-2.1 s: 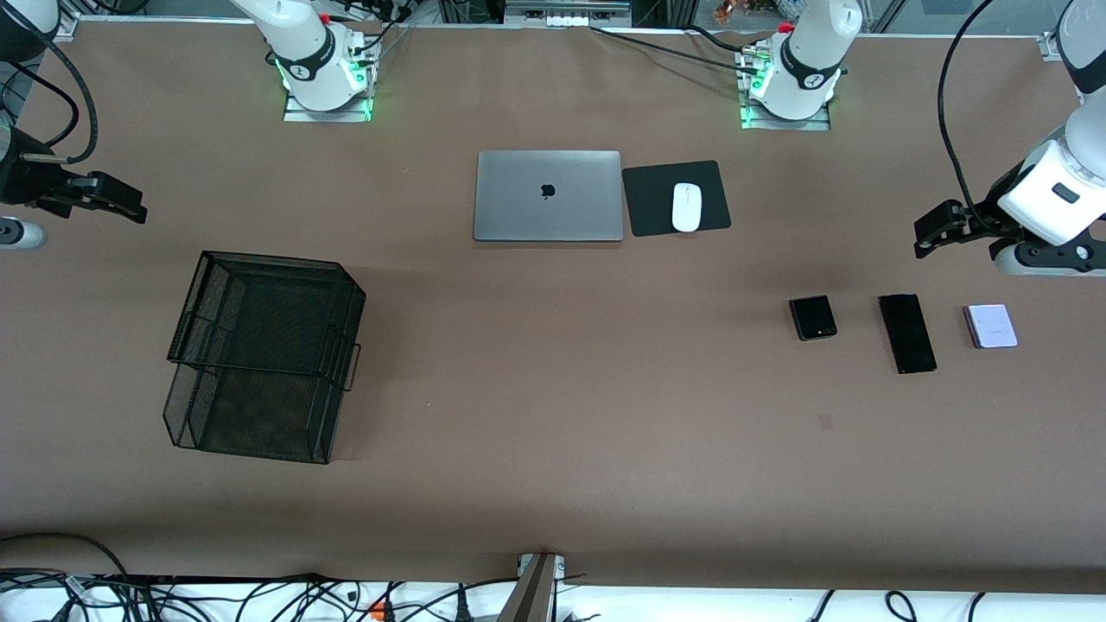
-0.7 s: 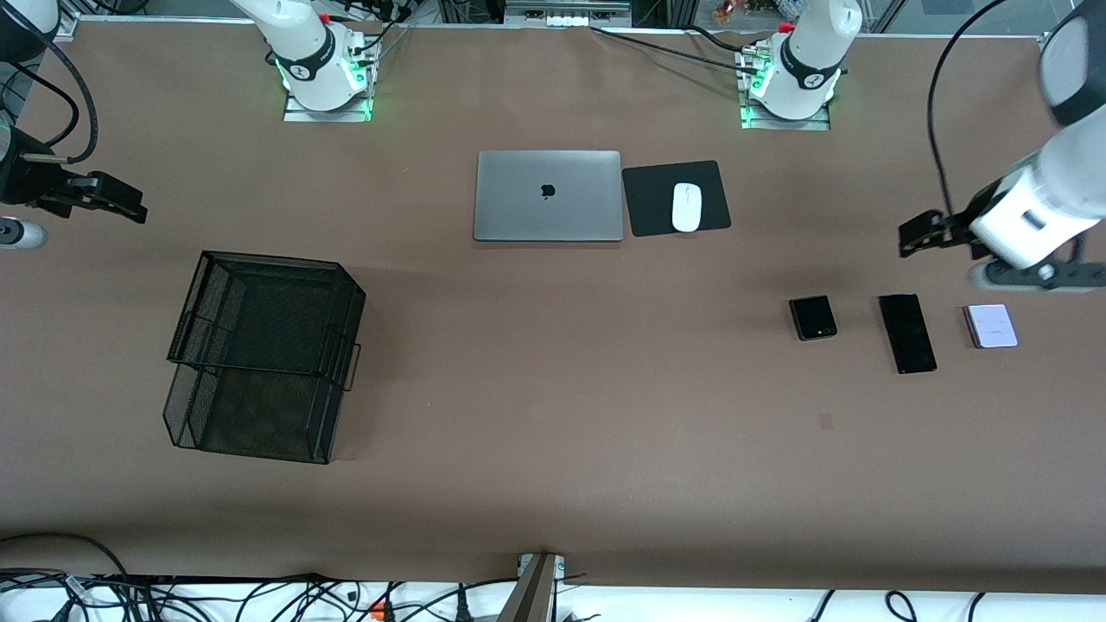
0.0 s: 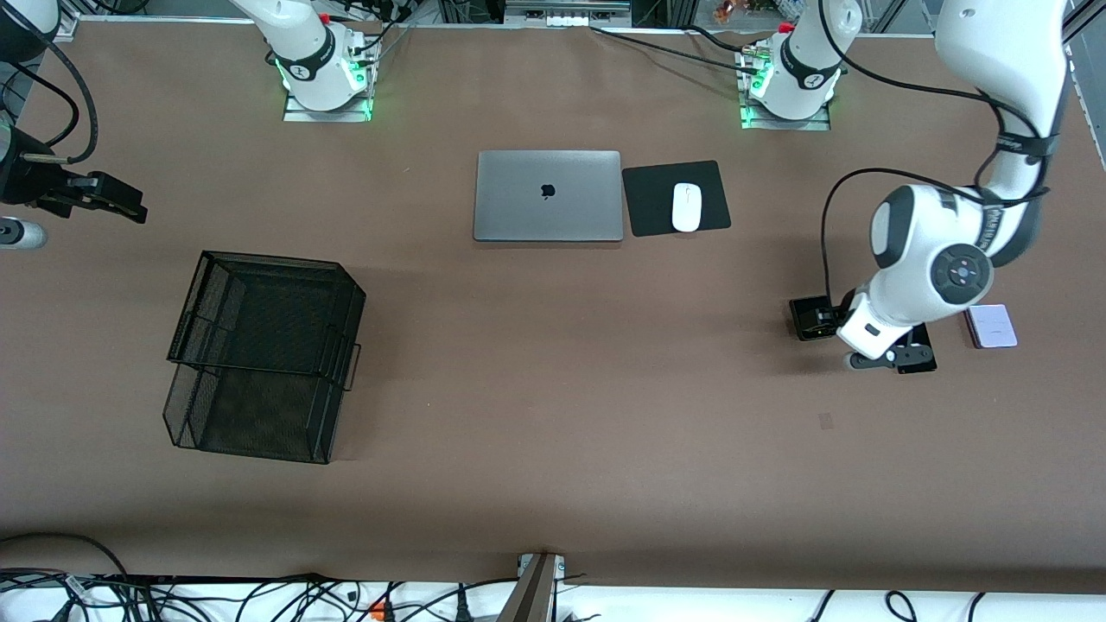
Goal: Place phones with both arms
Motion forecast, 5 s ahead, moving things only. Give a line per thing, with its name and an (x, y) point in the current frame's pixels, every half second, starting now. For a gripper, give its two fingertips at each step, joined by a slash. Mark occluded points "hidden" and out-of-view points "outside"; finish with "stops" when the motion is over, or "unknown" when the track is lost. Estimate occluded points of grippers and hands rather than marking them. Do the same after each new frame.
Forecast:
small square black phone: (812, 316) (812, 316) (812, 316) (812, 316) (801, 315) (772, 313) (731, 315) (620, 336) (556, 340) stops
robot's left gripper: (808, 326)/(856, 320) (791, 316)/(834, 310) (786, 316)/(828, 310) (786, 317)/(829, 312) (790, 318)/(833, 313) (786, 310)/(822, 307) (708, 305)/(748, 308) (585, 338)/(621, 343) (545, 338)/(586, 339) (710, 317)/(762, 318) (879, 319)/(938, 314)
robot's right gripper: (72, 212)/(141, 218) (72, 212)/(141, 218) (72, 212)/(141, 218) (73, 212)/(141, 218) (73, 212)/(142, 218) (73, 212)/(142, 218) (73, 212)/(142, 218) (74, 212)/(142, 218) (74, 212)/(143, 218) (113, 228)/(176, 229) (317, 241)/(380, 237)

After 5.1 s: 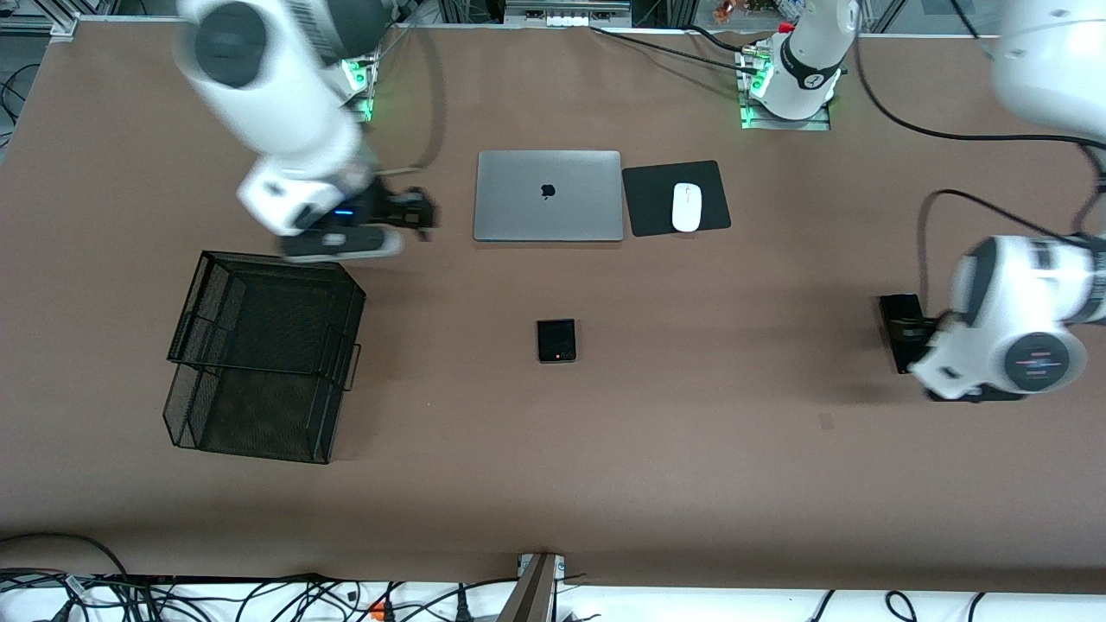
small square black phone: (556, 340) (556, 340) (556, 340) (555, 340) (548, 338) (541, 336) (477, 329) (374, 320) (270, 310) hidden hidden
long black phone: (907, 333) (907, 333) (907, 333) (904, 333) (879, 333) (854, 333) (785, 332) (686, 330) (587, 328) (544, 327) (544, 327)
robot's left gripper: (907, 324)/(965, 320) (899, 340)/(943, 337) (887, 335)/(929, 332) (888, 332)/(922, 332) (888, 326)/(924, 330) (850, 326)/(891, 337) (779, 322)/(818, 333) (580, 313)/(617, 319) (528, 315)/(571, 318) (677, 299)/(730, 295) (855, 299)/(914, 289)
robot's right gripper: (364, 242)/(426, 238) (501, 273)/(554, 273) (539, 312)/(585, 313) (529, 342)/(573, 341) (528, 344)/(572, 343) (528, 343)/(565, 343) (420, 333)/(465, 333) (223, 308)/(271, 307) (199, 304)/(241, 306) (182, 313)/(235, 316) (234, 310)/(296, 306)

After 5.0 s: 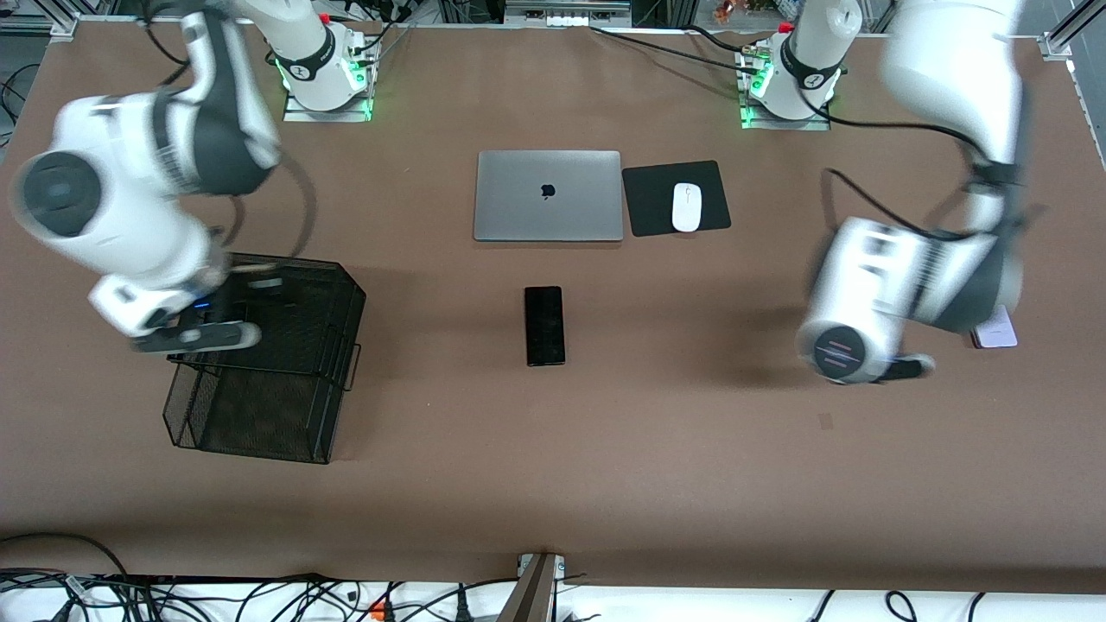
long black phone: (544, 327) (544, 327) (544, 327) (544, 327) (544, 327) (547, 323) (499, 315) (330, 294) (307, 299) (295, 306) (287, 311)
square lavender phone: (990, 325) (990, 325) (990, 325) (990, 325) (990, 325) (999, 316) (953, 328) (801, 328) (703, 331) (610, 335) (551, 337)
robot's left gripper: (843, 299)/(902, 288) (952, 318)/(1010, 311) (980, 320)/(1029, 318) (966, 323)/(1009, 322) (967, 324)/(1005, 326) (973, 312)/(1012, 317) (925, 321)/(968, 333) (780, 317)/(813, 332) (598, 337)/(633, 349) (530, 334)/(567, 342) (586, 331)/(630, 340)
robot's right gripper: (224, 312)/(285, 308) (427, 282)/(484, 279) (511, 302)/(560, 297) (524, 321)/(568, 315) (522, 328)/(566, 322) (528, 327)/(563, 323) (472, 309)/(515, 307) (305, 301)/(350, 302) (265, 304)/(306, 304) (247, 311)/(300, 312) (220, 302)/(279, 301)

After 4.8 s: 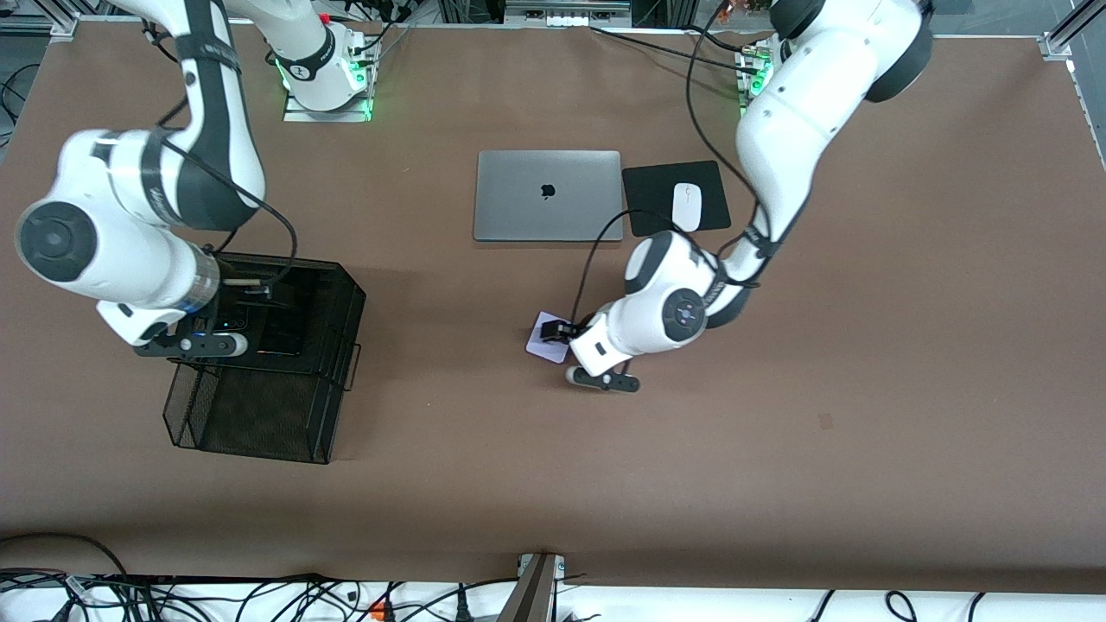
square lavender phone: (551, 337) (551, 337) (551, 337) (551, 337) (551, 337) (551, 337) (551, 336) (521, 336) (427, 350) (293, 387) (215, 410)
robot's left gripper: (547, 336)/(588, 344) (702, 335)/(756, 343) (878, 321)/(948, 327) (922, 243)/(995, 244) (926, 231)/(998, 233) (926, 247)/(999, 249) (924, 249)/(997, 251) (927, 250)/(999, 251) (930, 251)/(1002, 252) (938, 252)/(1009, 252) (939, 252)/(1010, 252)
robot's right gripper: (227, 302)/(283, 303) (268, 299)/(325, 300) (447, 290)/(498, 305) (526, 302)/(565, 327) (532, 323)/(566, 349) (534, 327)/(570, 351) (536, 330)/(569, 348) (528, 319)/(564, 336) (366, 340)/(413, 350) (195, 397)/(247, 394) (208, 415)/(253, 412)

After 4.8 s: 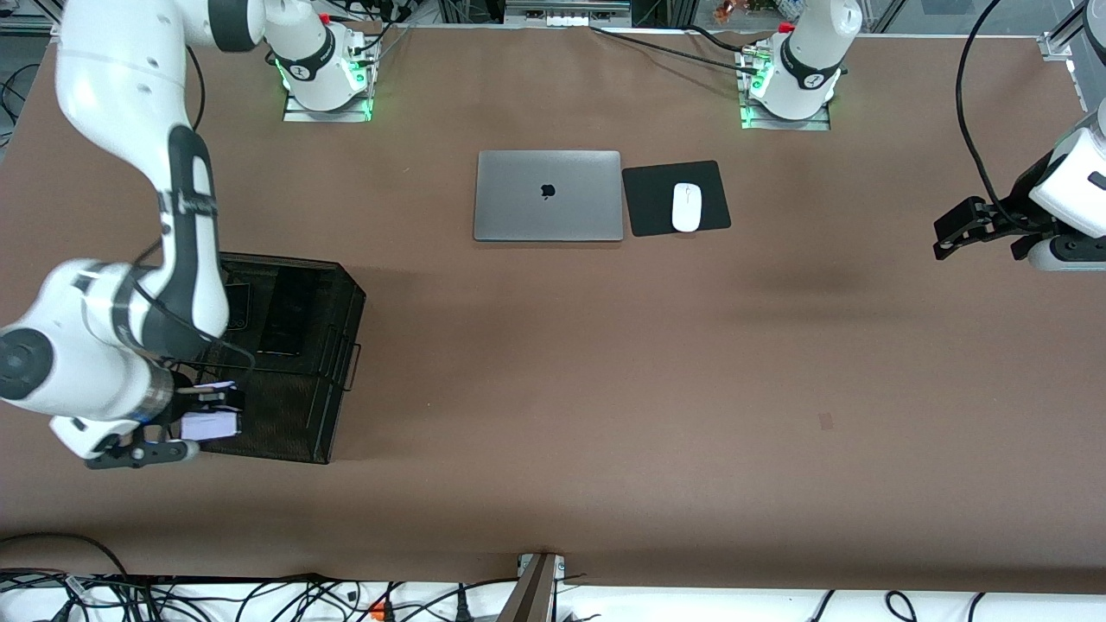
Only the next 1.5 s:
square lavender phone: (209, 409) (224, 412) (239, 415) (247, 416)
robot's right gripper: (187, 411)/(235, 408) (221, 418)/(268, 416) (172, 392)/(228, 389) (118, 319)/(180, 317)

